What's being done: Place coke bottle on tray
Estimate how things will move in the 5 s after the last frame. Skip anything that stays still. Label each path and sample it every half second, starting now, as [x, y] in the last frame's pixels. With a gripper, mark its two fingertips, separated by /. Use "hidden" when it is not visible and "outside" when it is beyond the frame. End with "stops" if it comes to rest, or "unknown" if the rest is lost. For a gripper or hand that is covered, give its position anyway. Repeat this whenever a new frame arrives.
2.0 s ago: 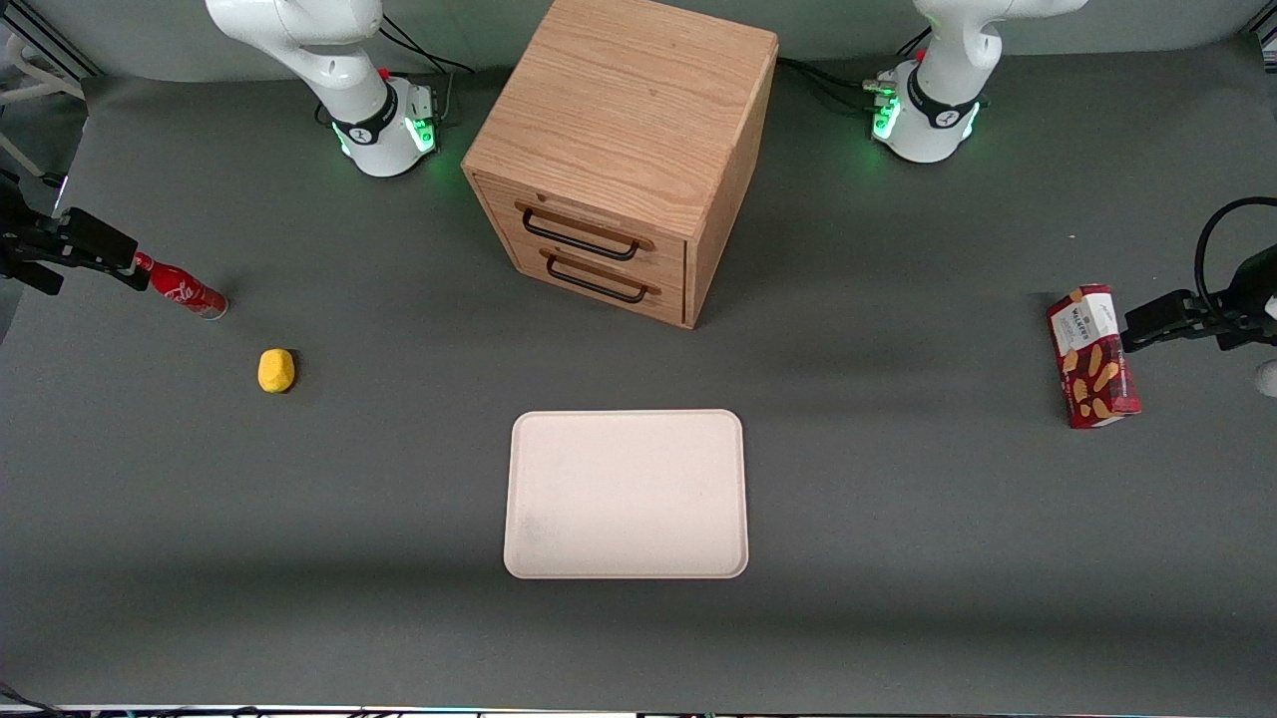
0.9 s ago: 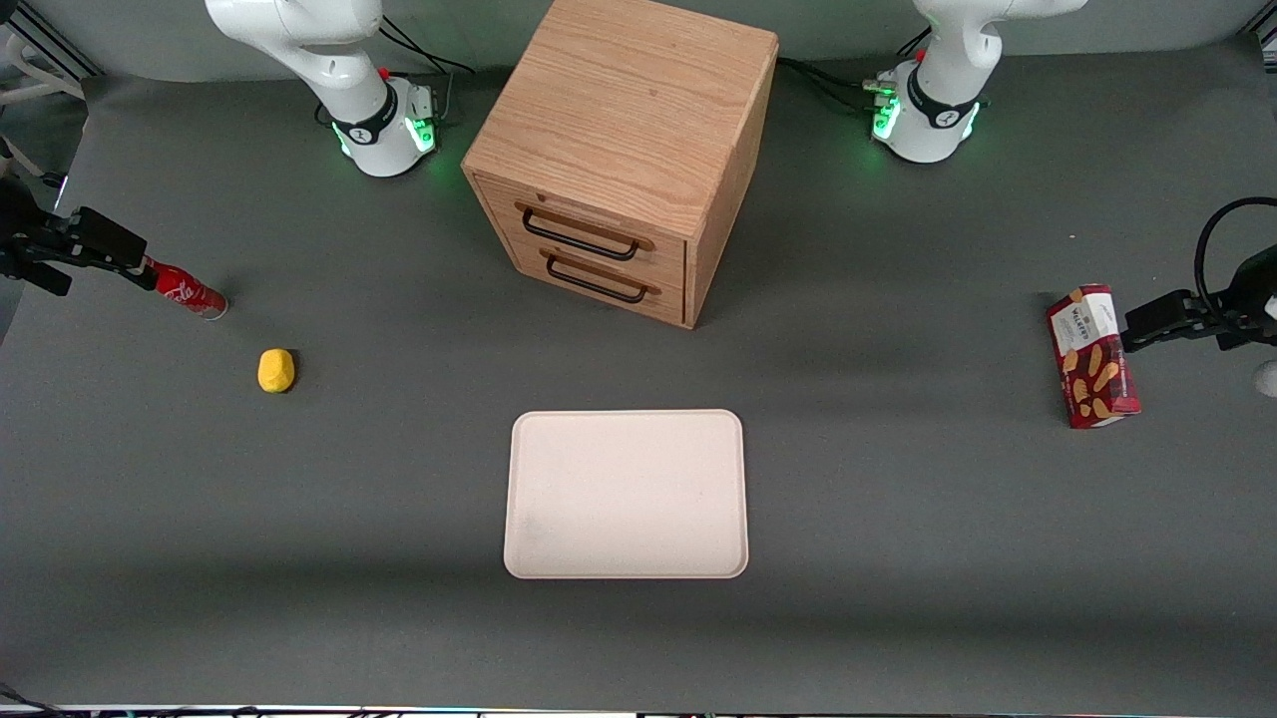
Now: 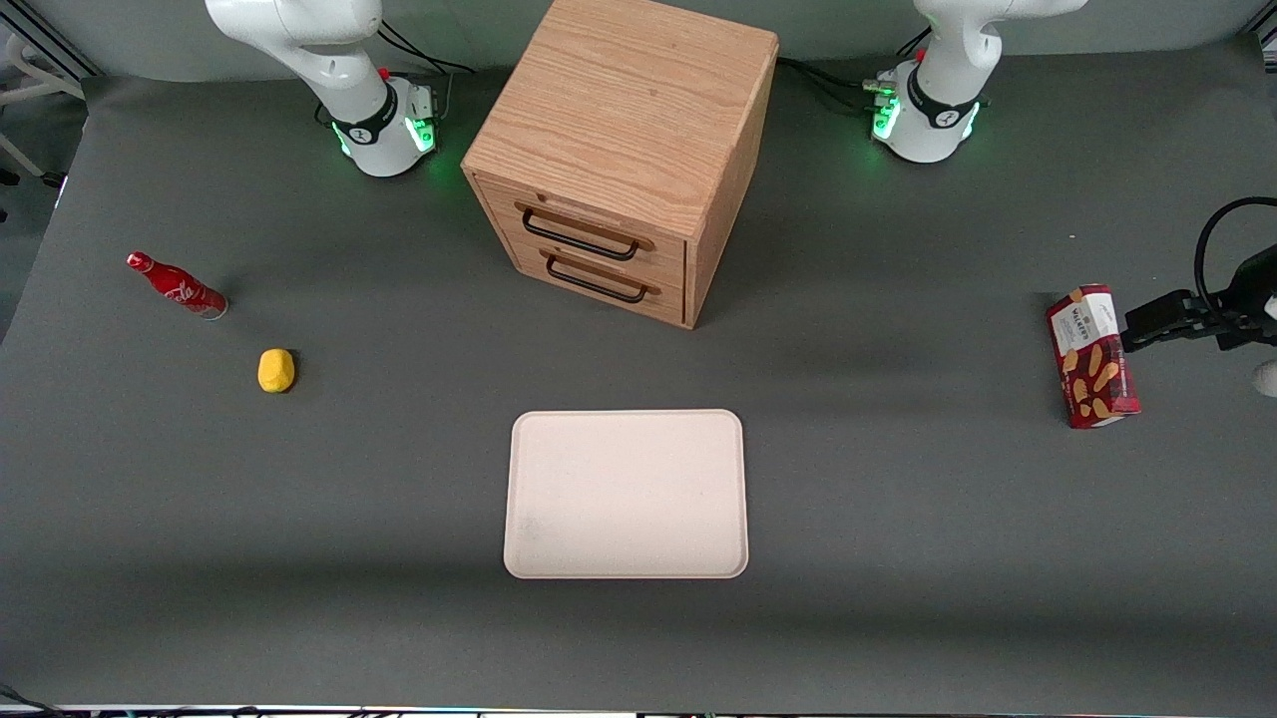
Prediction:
red coke bottle: [184, 289] [184, 289] [184, 289] [184, 289] [184, 289] [184, 289] [184, 289] [184, 289] [184, 289] [184, 288] [155, 282]
gripper: outside outside outside outside/[23, 174] [16, 232]/[81, 231] [71, 261]/[127, 261] [102, 264]/[154, 264] [112, 265]/[163, 263] [122, 267]/[166, 266] [141, 270]/[158, 269] [122, 265]/[140, 263]

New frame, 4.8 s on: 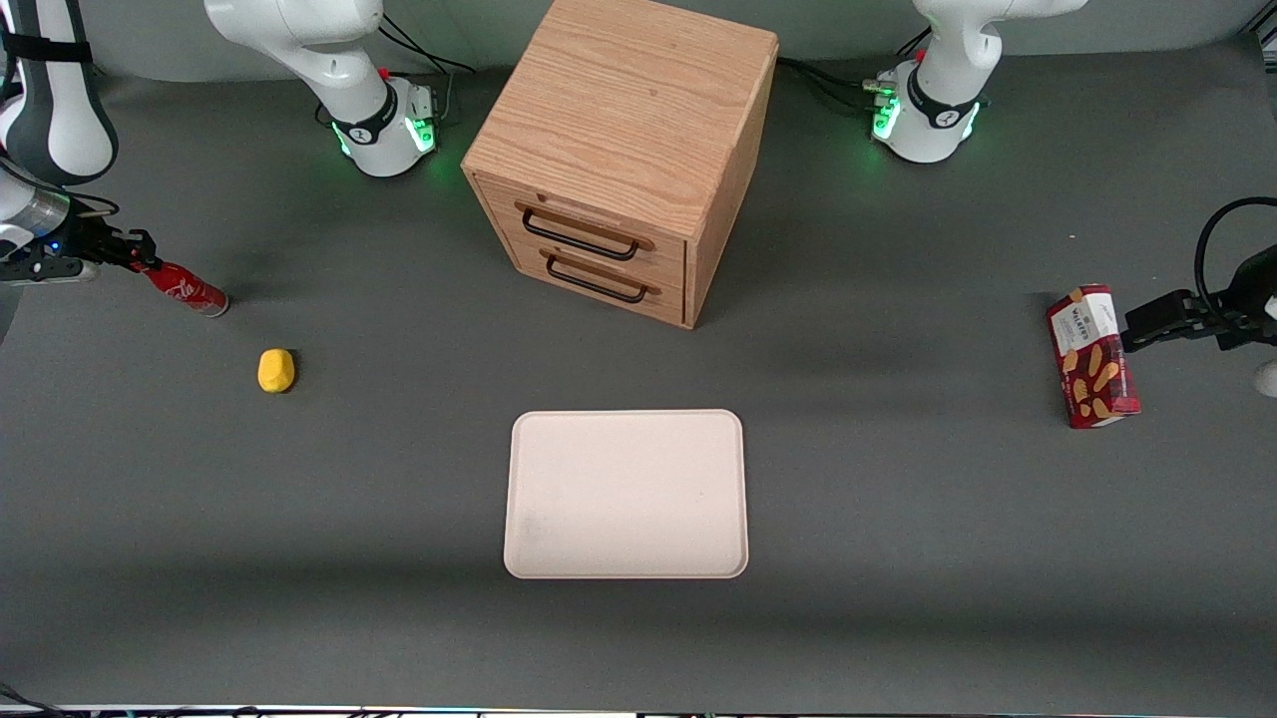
red coke bottle: [184, 285] [107, 276] [82, 287] [82, 309] [217, 364] [369, 423] [499, 475] [515, 491] [524, 496] stops
gripper: [139, 268]/[157, 267] [58, 259]/[79, 257] outside outside/[8, 268] [207, 361]/[233, 357] [393, 415]/[416, 416] [466, 456]/[488, 459] [486, 471]/[508, 475] [494, 479]/[515, 482] [500, 484]/[522, 488] [443, 448]/[508, 460]

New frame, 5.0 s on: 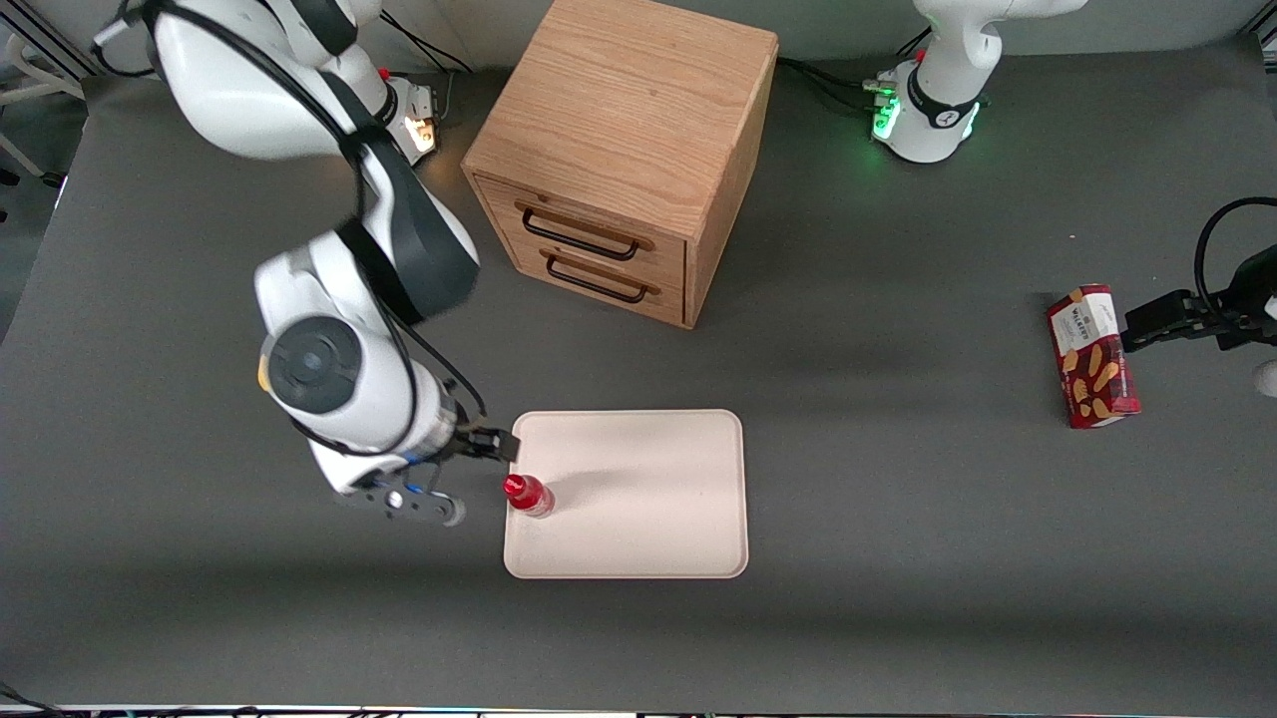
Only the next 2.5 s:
gripper: [435, 441]/[502, 453] [313, 322]/[391, 339] [143, 257]/[230, 265] [51, 249]/[138, 249] [91, 297]/[167, 289] [79, 312]/[159, 302]

